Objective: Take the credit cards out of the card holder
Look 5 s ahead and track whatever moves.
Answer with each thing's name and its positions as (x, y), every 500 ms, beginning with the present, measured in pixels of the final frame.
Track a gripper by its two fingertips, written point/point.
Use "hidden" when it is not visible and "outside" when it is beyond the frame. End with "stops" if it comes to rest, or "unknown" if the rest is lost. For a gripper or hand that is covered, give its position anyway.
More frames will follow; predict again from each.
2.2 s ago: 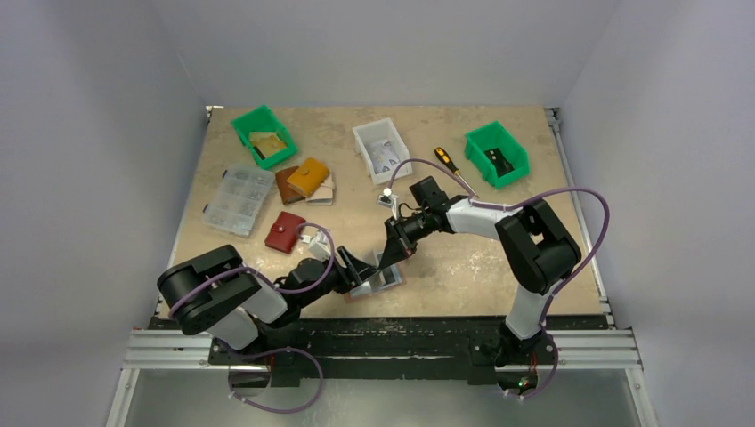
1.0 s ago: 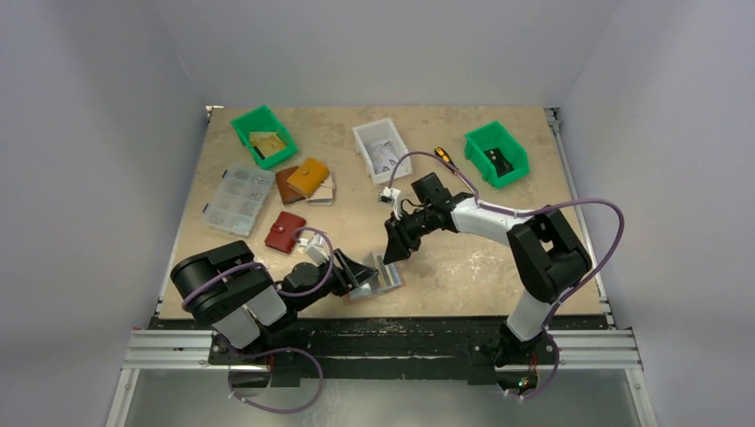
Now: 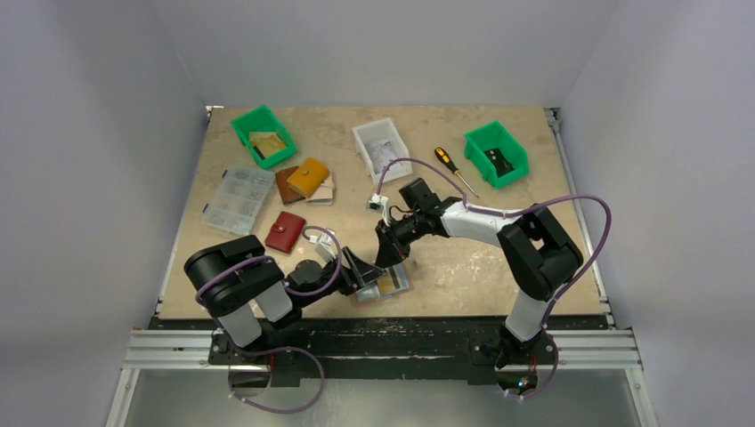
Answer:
pink card holder: (381, 281) (381, 282) (381, 284) (380, 284) (378, 284) (374, 281) (371, 274) (371, 270) (370, 267) (366, 267) (360, 272)
gold credit card: (387, 281) (386, 282) (386, 282) (386, 282) (384, 283) (380, 280) (373, 274) (373, 270) (373, 268) (375, 266) (380, 258)
robot's left gripper: (376, 277)/(386, 271) (375, 277)/(384, 272) (366, 275)/(375, 271) (362, 276)/(368, 273) (363, 275)/(364, 275) (362, 271)/(363, 271) (365, 268)/(366, 268) (369, 266)/(370, 266) (365, 262)/(367, 262) (359, 261)/(360, 261) (338, 271)/(339, 270)
robot's right gripper: (374, 269)/(375, 267) (372, 273)/(373, 270) (372, 272)/(373, 269) (373, 272)/(374, 269) (373, 272)/(375, 269) (377, 273)/(379, 267) (380, 267)/(381, 261) (379, 264)/(379, 262) (379, 261)/(379, 261) (384, 258)/(384, 258) (393, 251)/(393, 251)

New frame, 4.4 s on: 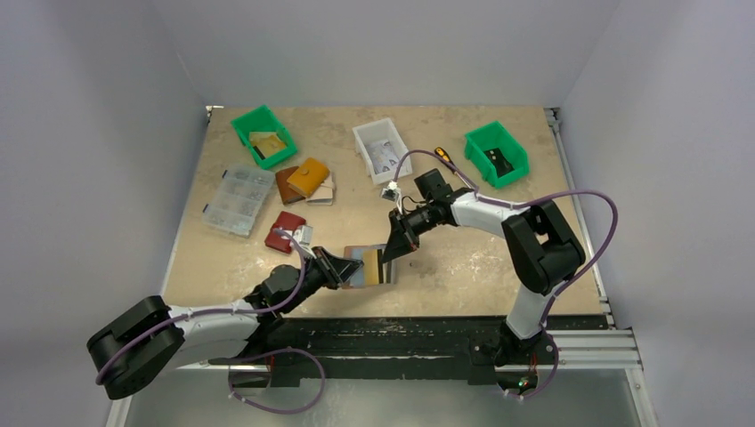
pink card holder: (367, 267) (361, 271) (355, 275) stops
gold credit card: (374, 267) (380, 259) (385, 252) (392, 247) (397, 247) (398, 249) (396, 250) (395, 251) (393, 251) (387, 254) (361, 235)
robot's left gripper: (361, 261)/(361, 261) (343, 267)/(344, 267) (323, 272)/(332, 268) (320, 266)/(338, 258) (350, 268)/(356, 252) (378, 263)/(380, 243) (384, 257)/(385, 238) (389, 254)/(390, 243) (390, 250)/(390, 249) (380, 254)/(380, 253) (353, 236)/(354, 236)
robot's right gripper: (383, 259)/(383, 259) (392, 252)/(392, 252) (395, 247)/(395, 247) (400, 239)/(400, 238) (409, 248)/(409, 247) (407, 249)/(407, 248) (406, 251)/(405, 251) (405, 250)/(405, 250) (405, 252)/(405, 251) (411, 278)/(401, 251) (416, 281)/(404, 248)

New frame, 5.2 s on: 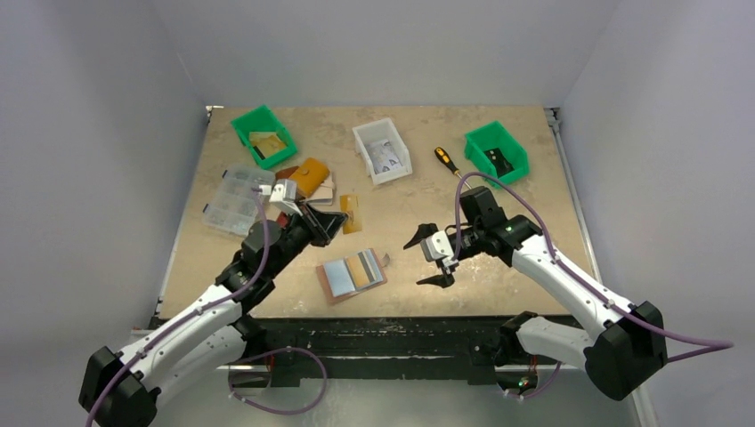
gold credit card: (350, 213) (312, 182) (276, 155) (272, 145) stops
robot's left gripper: (344, 214)/(345, 214) (312, 182)/(313, 182) (273, 155)/(274, 154) (265, 135)/(266, 135) (267, 137)/(268, 137) (260, 133)/(263, 130) (226, 126)/(246, 113) (263, 186)/(281, 169) (302, 211)/(324, 206) (305, 224)/(326, 221) (336, 249)/(355, 250)
robot's right gripper: (417, 282)/(404, 248) (417, 282)/(404, 248) (417, 283)/(404, 247) (418, 286)/(404, 250) (418, 288)/(404, 254) (419, 289)/(404, 254) (421, 285)/(407, 250) (430, 272)/(422, 234) (438, 259)/(438, 221) (435, 249)/(440, 214) (429, 236)/(432, 205)

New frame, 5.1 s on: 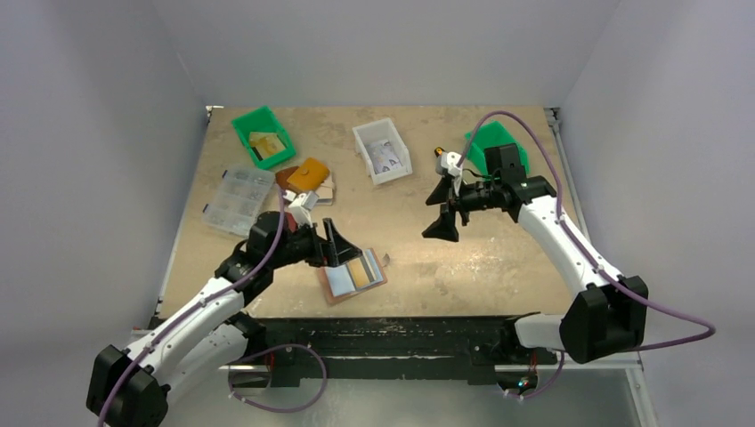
pink card holder: (352, 276) (352, 276) (352, 276) (352, 276) (353, 276) (360, 274) (389, 260) (400, 256) stops
gold credit card: (360, 271) (360, 271) (360, 271) (360, 271) (360, 271) (365, 270) (395, 256) (406, 250) stops
robot's left gripper: (341, 250)/(361, 251) (356, 270)/(377, 271) (347, 266)/(368, 264) (342, 269)/(364, 266) (342, 271)/(363, 268) (345, 273)/(365, 269) (364, 269)/(382, 265) (384, 252)/(401, 248) (398, 251)/(414, 247) (396, 253)/(411, 249) (392, 256)/(407, 251)
robot's right gripper: (422, 234)/(425, 203) (403, 240)/(409, 217) (386, 260)/(394, 239) (384, 258)/(391, 244) (385, 256)/(387, 253) (391, 248)/(392, 248) (422, 229)/(422, 228) (431, 228)/(433, 226) (430, 219)/(438, 209) (413, 229)/(417, 225) (412, 239)/(416, 236)

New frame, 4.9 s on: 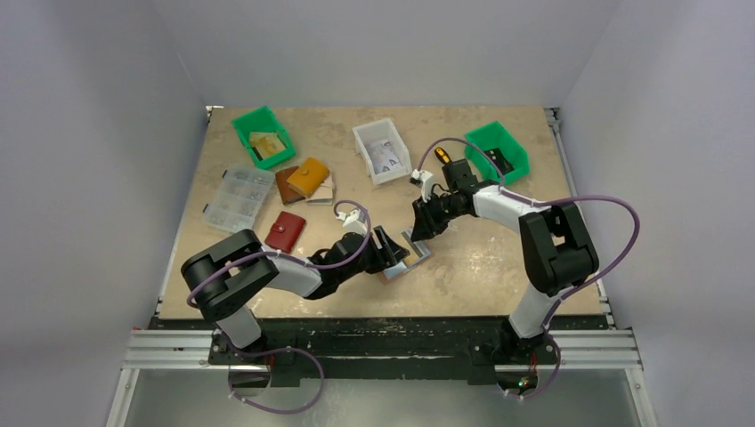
gold credit card: (408, 251) (407, 251) (406, 251) (404, 251) (400, 252) (389, 258) (381, 255) (373, 251) (377, 243) (388, 245) (394, 250)
robot's left gripper: (392, 256)/(407, 251) (395, 254)/(407, 249) (396, 253)/(402, 250) (394, 253)/(397, 251) (392, 254)/(392, 254) (381, 263)/(381, 262) (373, 268)/(373, 267) (364, 258)/(365, 258) (371, 238)/(372, 239) (381, 246)/(382, 247) (389, 249)/(390, 250)
robot's right gripper: (412, 239)/(415, 235) (412, 240)/(416, 237) (411, 239)/(411, 238) (408, 240)/(408, 240) (406, 242)/(406, 242) (402, 246)/(404, 243) (403, 247)/(407, 242) (409, 255)/(410, 246) (421, 258)/(415, 237) (414, 247)/(405, 221) (401, 247)/(400, 244)

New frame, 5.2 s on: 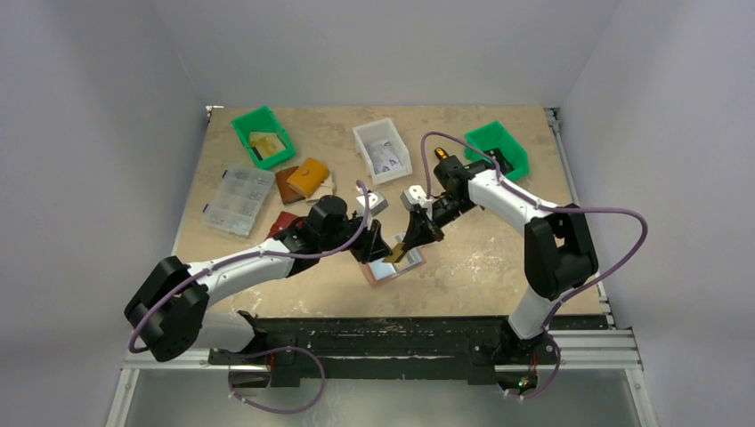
gold credit card: (396, 252) (405, 250) (409, 228) (407, 225) (405, 225) (369, 211) (290, 160) (271, 142) (268, 139) (267, 141) (265, 145)
robot's left gripper: (389, 248)/(391, 251) (374, 227)/(384, 218) (394, 228)/(399, 203) (400, 241)/(406, 217) (404, 227)/(405, 226) (362, 213)/(363, 212) (284, 156)/(285, 156) (266, 138)/(267, 138) (263, 137)/(264, 136) (263, 132)/(265, 131) (255, 124)/(260, 122)
robot's right gripper: (402, 249)/(402, 248) (410, 245)/(410, 244) (416, 225)/(416, 225) (415, 224)/(415, 223) (413, 231)/(413, 228) (425, 250)/(420, 213) (426, 255)/(420, 219) stops

